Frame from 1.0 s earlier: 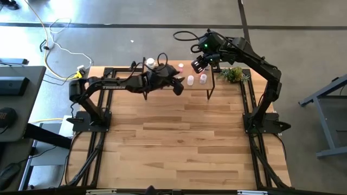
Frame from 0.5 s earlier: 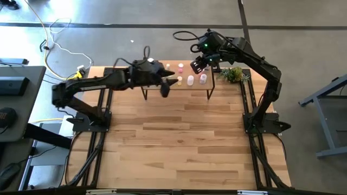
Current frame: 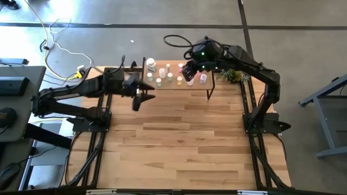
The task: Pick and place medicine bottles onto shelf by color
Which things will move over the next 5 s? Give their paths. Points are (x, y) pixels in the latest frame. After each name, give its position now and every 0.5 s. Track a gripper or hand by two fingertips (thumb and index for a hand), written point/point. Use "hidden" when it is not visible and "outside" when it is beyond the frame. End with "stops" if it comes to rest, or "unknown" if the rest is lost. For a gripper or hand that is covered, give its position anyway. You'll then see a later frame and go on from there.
robot's left gripper: (156, 88)/(157, 96) (141, 103)/(139, 110) (138, 109)/(136, 116) (140, 110)/(138, 117) stops
robot's right gripper: (184, 67)/(188, 64) (172, 83)/(175, 78) (173, 87)/(176, 82) (207, 73)/(210, 67) (232, 73)/(236, 67) (230, 90)/(232, 84) (218, 107)/(219, 102) (218, 110)/(218, 105) stops

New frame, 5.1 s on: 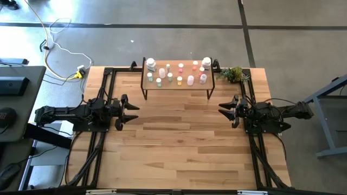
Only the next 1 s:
human hand: outside (2, 166)/(10, 166) (4, 173)/(11, 173)

